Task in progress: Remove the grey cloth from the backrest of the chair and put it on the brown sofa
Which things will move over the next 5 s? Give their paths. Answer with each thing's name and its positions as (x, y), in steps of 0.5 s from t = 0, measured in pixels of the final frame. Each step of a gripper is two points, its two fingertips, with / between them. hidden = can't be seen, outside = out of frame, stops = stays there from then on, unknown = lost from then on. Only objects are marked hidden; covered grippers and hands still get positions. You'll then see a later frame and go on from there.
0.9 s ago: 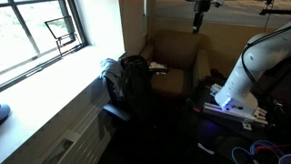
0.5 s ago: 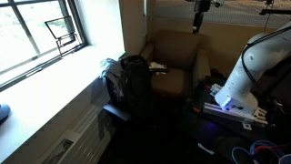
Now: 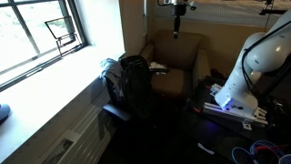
grey cloth: (112, 74) (112, 74) (112, 74) (112, 74) (112, 74) (112, 74) (113, 74) (114, 72) (112, 59) (111, 33) (124, 18)
black robot gripper: (175, 39)/(176, 36) (153, 49)/(155, 45) (134, 57)/(137, 53) (116, 65)/(119, 60) (112, 70)/(116, 65) (111, 74)/(114, 69) (112, 73)/(114, 69) (112, 67)/(113, 66) (109, 47)/(109, 46) (104, 25)/(105, 24) outside

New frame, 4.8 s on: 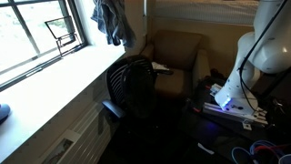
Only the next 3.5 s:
grey cloth: (113, 19) (139, 17) (164, 17) (180, 28) (190, 38) (184, 42) (178, 46) (175, 49)
black robot gripper: outside outside outside outside (188, 23)/(190, 23) (183, 22)/(188, 22) (178, 21)/(186, 21) (175, 20)/(185, 20)

